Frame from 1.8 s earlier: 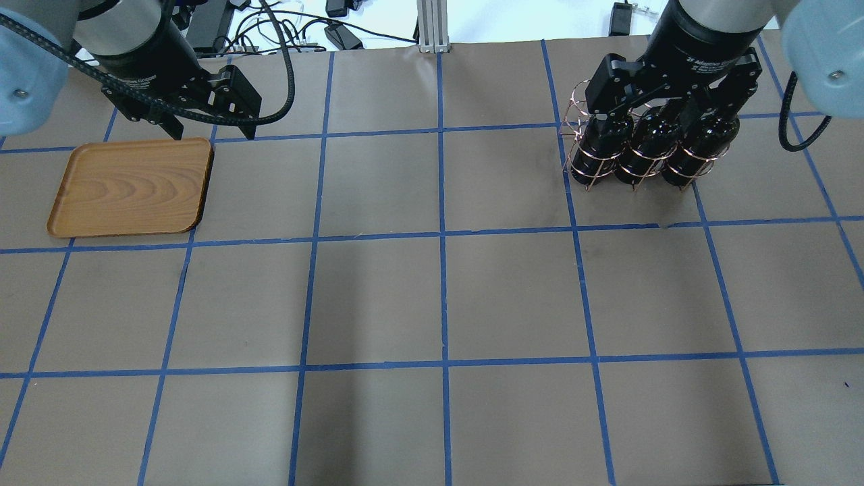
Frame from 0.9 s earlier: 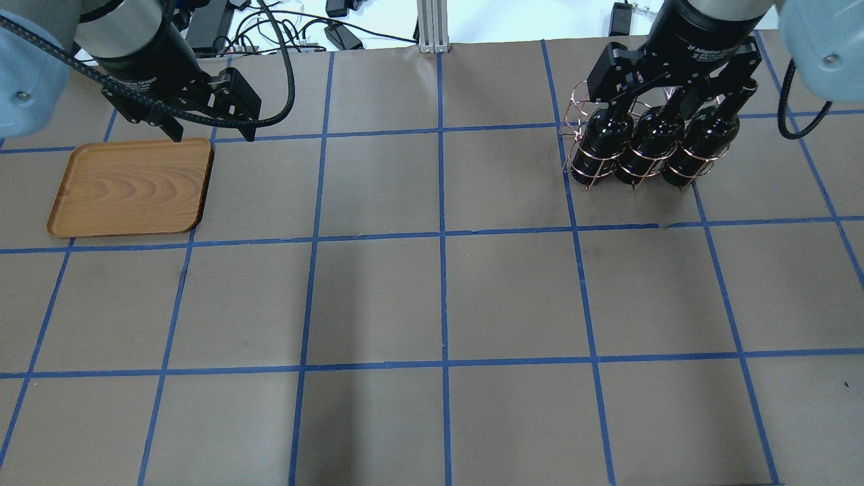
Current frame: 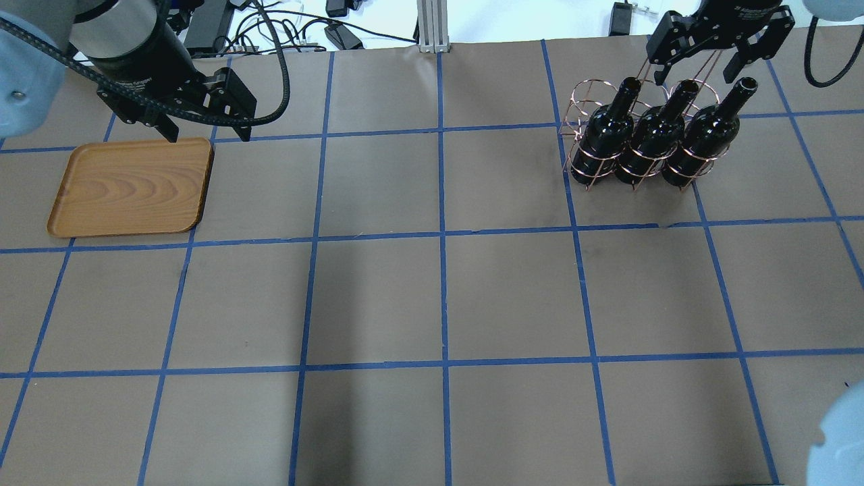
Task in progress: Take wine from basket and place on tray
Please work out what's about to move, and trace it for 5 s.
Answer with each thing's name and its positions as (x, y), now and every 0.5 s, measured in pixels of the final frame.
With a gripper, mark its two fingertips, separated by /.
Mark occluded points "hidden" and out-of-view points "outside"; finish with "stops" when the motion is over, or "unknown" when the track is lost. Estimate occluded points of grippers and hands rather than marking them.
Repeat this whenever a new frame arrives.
dark wine bottle: (656, 135) (656, 135) (660, 129) (674, 109) (685, 90) (626, 123) (567, 155) (498, 188) (429, 206) (393, 222) (377, 222)
robot's left gripper: (178, 136)/(245, 135) (179, 137)/(246, 136) (178, 137)/(245, 136) (178, 137)/(245, 136) (177, 135)/(243, 133) (183, 136)/(250, 134) (179, 134)/(245, 132) (141, 127)/(209, 122) (123, 128)/(191, 122) stops
robot's right gripper: (664, 76)/(730, 74) (661, 90)/(718, 89) (670, 95)/(704, 94) (686, 71)/(709, 71) (718, 35)/(744, 34) (710, 78)/(738, 78) (611, 118)/(638, 121) (495, 144)/(519, 149) (421, 169)/(441, 176) (382, 187)/(401, 195) (362, 195)/(381, 203)

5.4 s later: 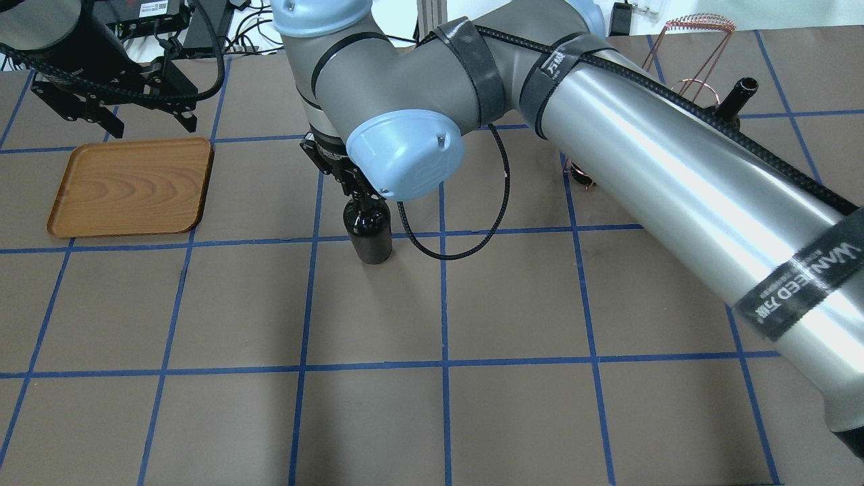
robot's left gripper: (123, 131)/(191, 126) (124, 132)/(192, 126) (124, 132)/(192, 126) (124, 132)/(192, 126) (129, 130)/(196, 125) (188, 133)/(255, 130) (279, 147)/(344, 145) (320, 176)/(379, 177) (324, 186)/(379, 188) (332, 194)/(368, 196) (338, 198)/(362, 199)
robot's right gripper: (356, 190)/(375, 199) (355, 190)/(374, 199) (355, 193)/(375, 202) (341, 181)/(384, 201) (363, 144)/(424, 167) (486, 115)/(562, 124) (565, 122)/(647, 116) (572, 122)/(654, 111) (572, 112)/(654, 102) stops

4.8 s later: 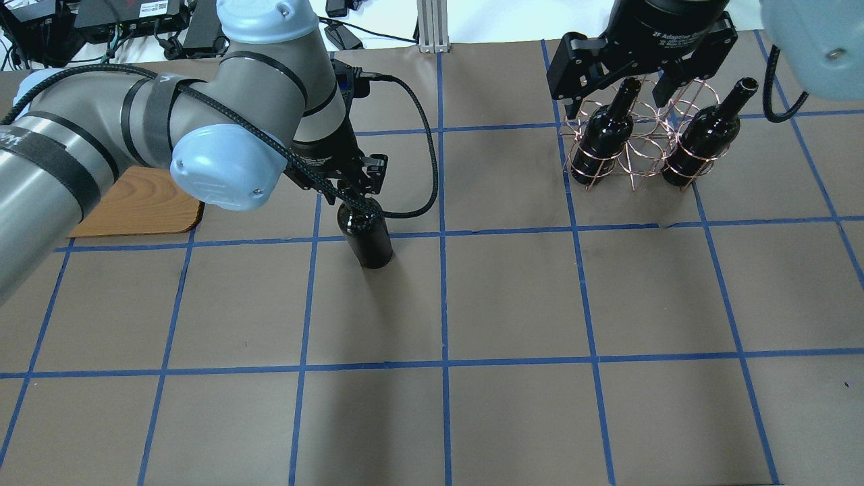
dark wine bottle: (365, 224) (366, 221) (339, 193) (248, 153) (148, 138) (115, 140) (104, 146) stops
robot's left gripper: (333, 198)/(364, 200) (341, 195)/(361, 196) (319, 169)/(340, 170) (208, 114)/(229, 117) (84, 94)/(104, 97) (43, 108)/(61, 111) (44, 113)/(62, 115) (48, 115)/(65, 118) (24, 113)/(61, 118) (14, 110)/(74, 110) (94, 90)/(163, 89)

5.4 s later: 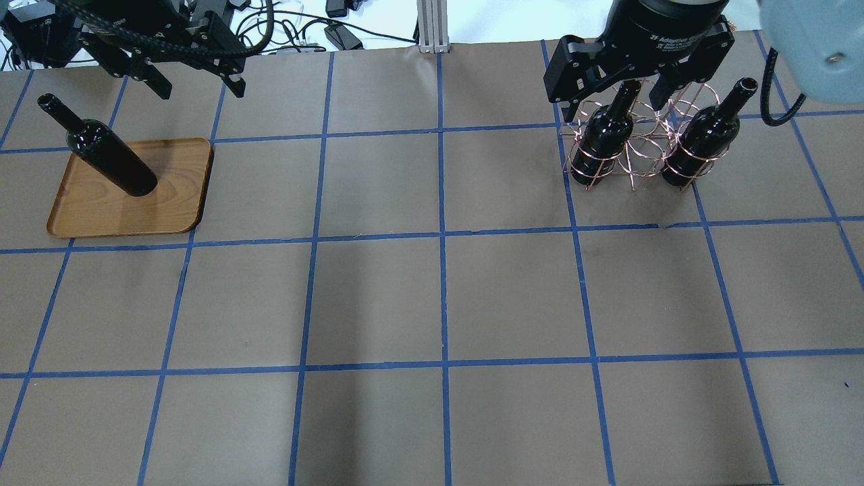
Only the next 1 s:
robot's left gripper: (171, 94)/(239, 92) (180, 125)/(250, 124) (167, 140)/(239, 141)

